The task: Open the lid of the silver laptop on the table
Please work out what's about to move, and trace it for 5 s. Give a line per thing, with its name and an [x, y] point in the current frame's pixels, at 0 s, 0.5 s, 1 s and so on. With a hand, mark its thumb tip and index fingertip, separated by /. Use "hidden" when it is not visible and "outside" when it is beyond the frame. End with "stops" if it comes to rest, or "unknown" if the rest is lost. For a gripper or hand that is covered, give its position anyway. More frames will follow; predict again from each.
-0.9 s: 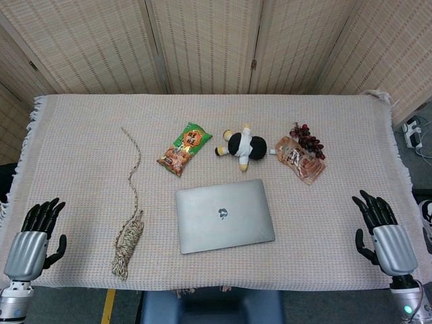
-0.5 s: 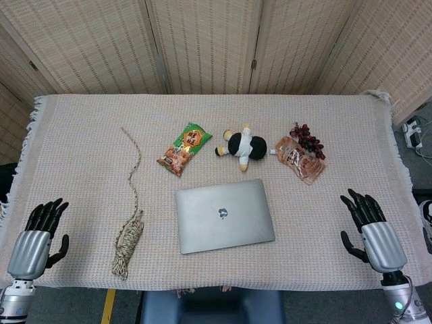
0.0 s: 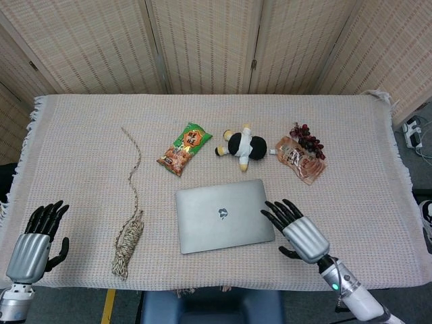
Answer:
silver laptop: [225, 216] [225, 216] [225, 216] [224, 215] [221, 209] [217, 201] [214, 194] [213, 188] [214, 185] [213, 184] [215, 182]
green and orange snack bag: [184, 148] [184, 148] [184, 148] [184, 148] [184, 148] [184, 147] [183, 143] [182, 140] stops
left robot hand: [66, 238]/[68, 206] [67, 240]/[69, 208] [67, 241]/[69, 209] [67, 242]/[69, 209] [68, 242]/[70, 209] [85, 242]/[91, 211] [111, 243]/[122, 216] [140, 242]/[156, 217] [164, 234]/[181, 212] [175, 228]/[191, 207] [178, 226]/[192, 205]
right robot hand: [280, 248]/[261, 211] [250, 249]/[227, 217] [230, 249]/[205, 220] [229, 248]/[203, 219] [223, 241]/[200, 219] [214, 230]/[194, 212] [206, 216]/[188, 199] [202, 201]/[188, 184] [201, 194]/[189, 176] [200, 194]/[187, 177] [206, 188]/[196, 171]

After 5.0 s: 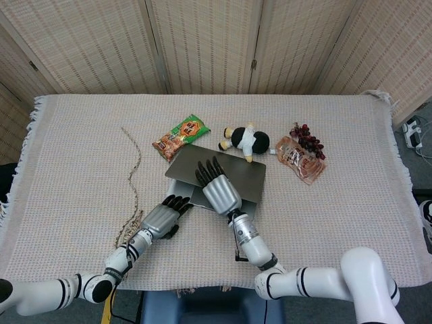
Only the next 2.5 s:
silver laptop: [215, 182] [216, 182] [218, 171] [221, 163] stops
left robot hand: [178, 226]/[192, 205] [178, 226]/[192, 205] [177, 227]/[192, 206] [176, 227]/[191, 206] [171, 225]/[185, 203] [127, 210]/[136, 182]
right robot hand: [206, 188]/[196, 171] [223, 161]/[217, 142] [247, 140]/[245, 119] [264, 129]/[263, 104] [266, 131]/[260, 107] [315, 167]/[304, 134]

